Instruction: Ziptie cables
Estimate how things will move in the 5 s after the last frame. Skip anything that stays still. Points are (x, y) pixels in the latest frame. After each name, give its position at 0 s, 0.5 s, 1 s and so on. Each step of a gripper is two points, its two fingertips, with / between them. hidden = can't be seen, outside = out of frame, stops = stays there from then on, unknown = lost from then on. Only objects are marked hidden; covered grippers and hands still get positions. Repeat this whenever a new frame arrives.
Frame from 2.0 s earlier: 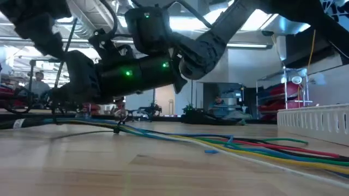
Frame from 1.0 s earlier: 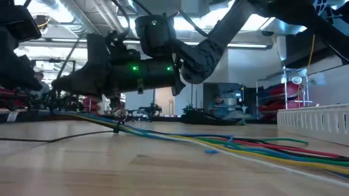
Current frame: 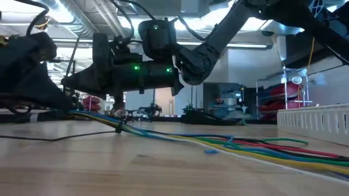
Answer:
multicolored cable bundle: (185, 138) (181, 138) stops
black zip tie: (67, 81) (69, 85) (71, 85) (72, 85) (72, 85) (71, 85) (70, 88) (64, 97) (55, 110) (55, 112) (57, 111)
left gripper: (75, 103)/(70, 111) (71, 107)/(67, 112) (71, 107)/(67, 112) (73, 106)/(69, 111) (75, 106)/(71, 111) (76, 106)/(72, 111) (74, 106)/(69, 111) (69, 110)/(63, 115) (60, 117)/(54, 123) (59, 115)/(53, 122) (62, 119)/(55, 125)
right gripper: (61, 80)/(63, 84) (67, 81)/(69, 85) (65, 78)/(69, 82) (65, 77)/(71, 83) (67, 78)/(74, 86) (67, 79)/(71, 85) (67, 82)/(71, 86) (75, 89)/(82, 94) (86, 97)/(96, 105) (71, 97)/(82, 111) (59, 98)/(70, 112)

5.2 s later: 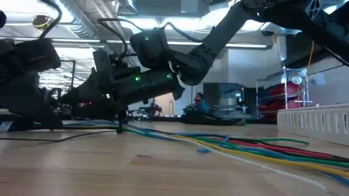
black zip tie: (58, 111) (54, 112) (49, 112) (46, 113) stops
left gripper: (63, 124)/(56, 128) (61, 116)/(53, 122) (59, 109)/(51, 115) (57, 103)/(50, 109) (57, 103)/(50, 109) (57, 103)/(50, 109) (57, 103)/(50, 109) (57, 103)/(50, 109) (61, 100)/(52, 109) (67, 93)/(57, 107) (63, 95)/(56, 107)

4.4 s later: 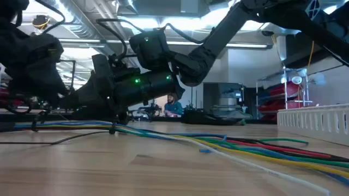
left gripper: (68, 93)/(57, 107) (64, 95)/(56, 107) (60, 96)/(55, 107) (58, 97)/(55, 107) (59, 97)/(55, 107) (59, 97)/(56, 107) (62, 95)/(58, 105) (66, 91)/(60, 101) (55, 101)/(44, 109) (62, 103)/(47, 116) (71, 107)/(64, 118)
right gripper: (58, 101)/(71, 115) (58, 101)/(70, 115) (57, 101)/(70, 115) (57, 100)/(69, 113) (57, 99)/(66, 111) (56, 97)/(64, 108) (68, 84)/(76, 95) (83, 69)/(91, 79) (92, 79)/(102, 87) (85, 80)/(97, 87) (86, 83)/(97, 89)

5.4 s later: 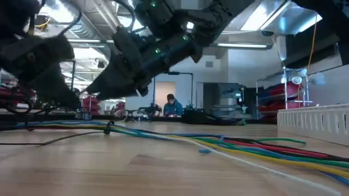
multicolored cable bundle: (174, 137) (177, 137) (182, 138) stops
black zip tie: (45, 111) (61, 106) (75, 103) (77, 98) (78, 92) (76, 88) stops
black zip tie: (76, 135) (81, 133) (87, 132) (88, 131) stops
left gripper: (81, 104)/(76, 109) (87, 92)/(82, 97) (100, 91)/(94, 97) (98, 91)/(92, 97) (96, 85)/(90, 91) (94, 76)/(88, 81) (82, 63)/(71, 67) (59, 77)/(43, 79) (43, 114)/(31, 116) (51, 123)/(38, 124) (48, 122)/(32, 126)
right gripper: (86, 90)/(97, 98) (74, 95)/(92, 105) (62, 100)/(76, 111) (63, 107)/(77, 114) (65, 114)/(78, 118) (67, 117)/(78, 121) (67, 117)/(78, 121) (67, 117)/(78, 121) (66, 117)/(78, 121) stops

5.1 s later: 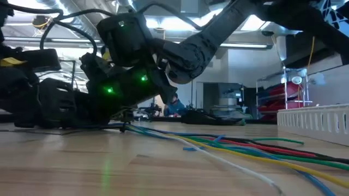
left gripper: (46, 122)/(31, 126) (44, 121)/(26, 127) (42, 122)/(27, 127) (34, 111)/(25, 113) (20, 92)/(14, 93) (26, 95)/(20, 98) (43, 106)/(35, 110) (56, 109)/(46, 115) (63, 112)/(51, 119) (65, 117)/(49, 123) (64, 119)/(48, 124)
right gripper: (63, 118)/(75, 121) (62, 117)/(74, 121) (62, 117)/(74, 121) (62, 117)/(74, 121) (62, 117)/(74, 121) (63, 117)/(74, 121) (63, 117)/(75, 121) (63, 117)/(75, 121) (64, 117)/(75, 121) (64, 117)/(76, 121) (68, 111)/(78, 115)

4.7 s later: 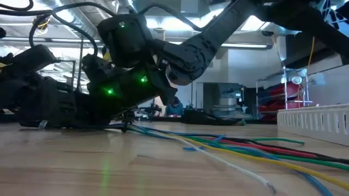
black zip tie: (78, 88) (75, 94) (72, 101) (67, 102) (60, 102) (59, 96) (60, 91) (62, 90) (64, 88) (65, 85) (67, 85)
black zip tie: (92, 129) (91, 131) (90, 132) (87, 133) (87, 133) (88, 133) (89, 134) (87, 134) stops
left gripper: (65, 119)/(49, 124) (63, 118)/(47, 123) (60, 117)/(46, 123) (53, 115)/(38, 123) (51, 115)/(35, 123) (49, 116)/(35, 124) (46, 116)/(34, 123) (42, 110)/(34, 117) (41, 101)/(33, 105) (42, 114)/(34, 119) (57, 111)/(51, 116)
right gripper: (65, 117)/(76, 121) (69, 108)/(79, 111) (74, 98)/(82, 101) (70, 87)/(75, 94) (60, 97)/(67, 106) (52, 97)/(58, 106) (47, 96)/(51, 103) (51, 98)/(53, 103) (54, 98)/(56, 103) stops

